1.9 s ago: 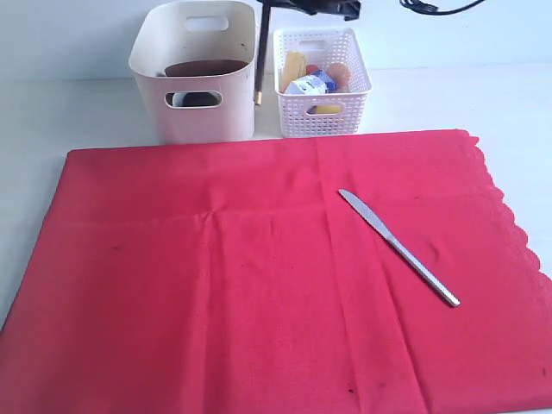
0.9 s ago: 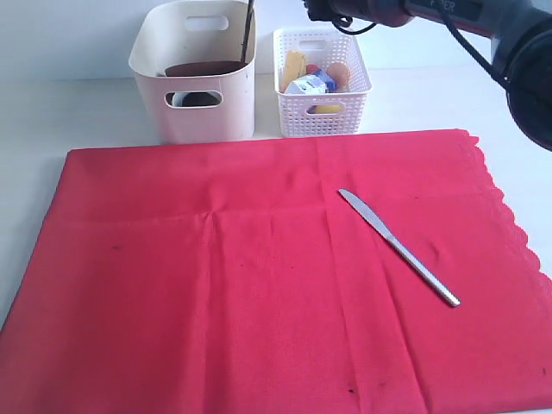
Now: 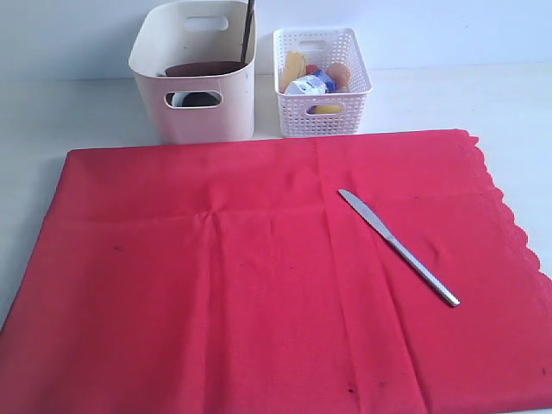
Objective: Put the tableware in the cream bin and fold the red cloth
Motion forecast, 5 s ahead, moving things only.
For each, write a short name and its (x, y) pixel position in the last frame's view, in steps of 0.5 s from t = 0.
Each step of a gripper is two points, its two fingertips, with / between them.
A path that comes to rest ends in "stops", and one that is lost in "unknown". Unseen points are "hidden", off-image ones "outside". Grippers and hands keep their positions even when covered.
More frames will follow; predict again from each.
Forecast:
silver table knife: (397, 246) (397, 246) (397, 246) (397, 246) (397, 246) (395, 245) (398, 235) (373, 173) (291, 63) (218, 34) (235, 51)
robot's right gripper: outside (372, 72)/(373, 72) (379, 212)/(388, 209) (380, 258)/(408, 243) (382, 249)/(408, 233) (386, 243)/(394, 238) (389, 236)/(396, 232) (362, 172)/(370, 169) (278, 54)/(286, 53) outside (191, 5)/(221, 13)

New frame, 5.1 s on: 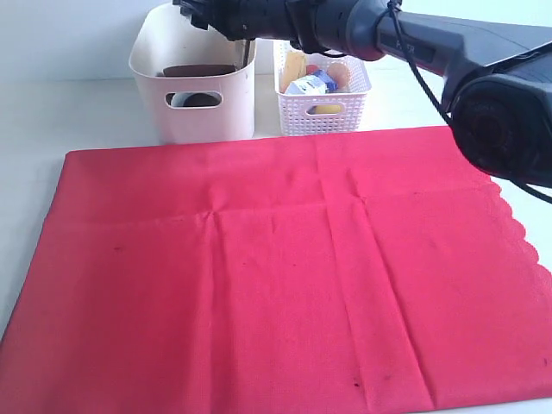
robot's right gripper: (184, 6)/(219, 16) outside (242, 32)/(242, 32) (293, 141)/(293, 141) (296, 154)/(297, 154) (296, 154)/(297, 154) (296, 154)/(297, 154) (286, 126)/(287, 126) (384, 140)/(384, 140) (381, 146)/(381, 146) (373, 178)/(374, 178)

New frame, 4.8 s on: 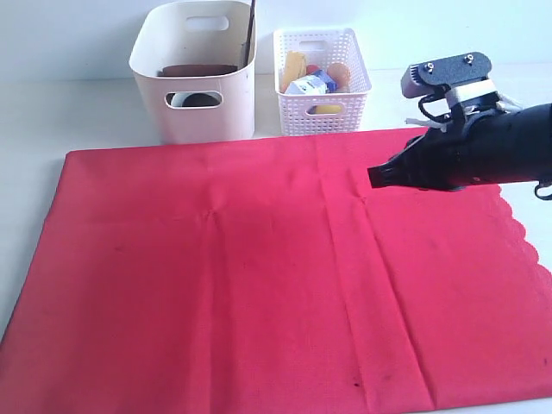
red scalloped cloth: (278, 279) (278, 279) (278, 279) (278, 279) (278, 279) (264, 280) (216, 280) (218, 273) (259, 274) (301, 285) (317, 289)
robot's left gripper: outside outside (20, 163)/(21, 163) (43, 194)/(95, 191) (102, 199)/(156, 203) (141, 200)/(144, 200) (59, 186)/(62, 186) (150, 80)/(153, 81) (356, 132)/(358, 134) (456, 192)/(465, 201) (465, 156)/(528, 226)
robot's right gripper: (391, 169)/(391, 169) (401, 165)/(401, 164) (397, 172)/(398, 172) (390, 187)/(390, 187) (387, 187)/(387, 187) (385, 188)/(386, 188) (375, 190)/(375, 190) (379, 186)/(379, 186) (493, 44)/(494, 44) (516, 46)/(517, 46) (505, 49)/(505, 49)

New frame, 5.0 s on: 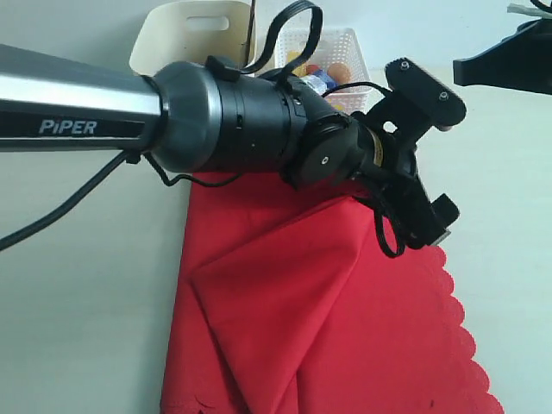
red scalloped cloth: (317, 289) (317, 289) (317, 289) (317, 289) (317, 289) (321, 289) (326, 288) (335, 288) (361, 287) (471, 264) (488, 246)
robot's left gripper: (463, 157)/(525, 229) (418, 97)/(468, 169) (315, 205)/(316, 206) (442, 297)/(443, 298) (350, 236)/(351, 237) (447, 330)/(447, 331) (443, 297)/(443, 299) (171, 197)/(172, 197) (139, 202)/(140, 202) stops
robot's right gripper: (505, 49)/(505, 49) (504, 49)/(504, 49) (502, 49)/(503, 49) (504, 49)/(505, 49) (502, 49)/(502, 49) (486, 48)/(486, 48) (499, 46)/(499, 46) (296, 181)/(297, 181) (365, 224)/(365, 224) (497, 209)/(498, 209) (520, 193)/(520, 193)

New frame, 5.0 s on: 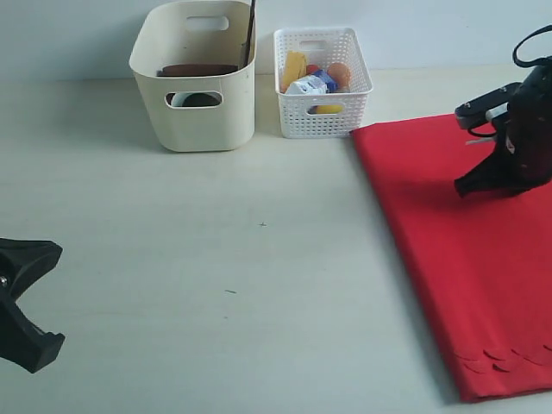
red scalloped cloth: (487, 246) (497, 246) (490, 210) (481, 179) (477, 168) (473, 156) (472, 152) (468, 150) (460, 149) stops
robot's left gripper: (141, 204)/(142, 204) (140, 209)/(141, 210) (141, 211)/(142, 211) (143, 210)/(143, 211) (151, 213)/(152, 214) (151, 213)/(152, 214) (151, 213)/(152, 214) (151, 213)/(152, 214) (151, 213)/(152, 214) (130, 193)/(131, 194) (118, 138)/(119, 138)
robot's right gripper: (515, 193)/(516, 193) outside (488, 144)/(488, 144) (498, 109)/(498, 109) (456, 183)/(456, 183) (434, 149)/(434, 149) (457, 143)/(457, 143) (444, 141)/(444, 141) (464, 122)/(464, 121) (486, 42)/(486, 42) (520, 65)/(520, 65)

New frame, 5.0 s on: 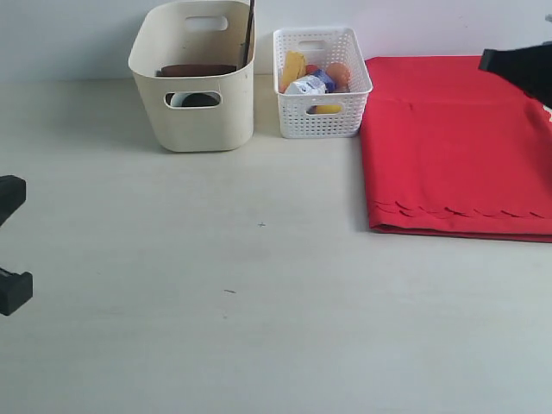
robot's left gripper: (118, 138)/(119, 138) (79, 136)/(80, 136) (78, 136)/(79, 136) outside outside outside outside stops
robot's right gripper: (520, 65)/(520, 65) (520, 109)/(520, 109) (521, 110)/(521, 110) (521, 110)/(521, 110) (521, 110)/(521, 110) (521, 110)/(521, 110) (521, 110)/(521, 110) outside outside outside outside

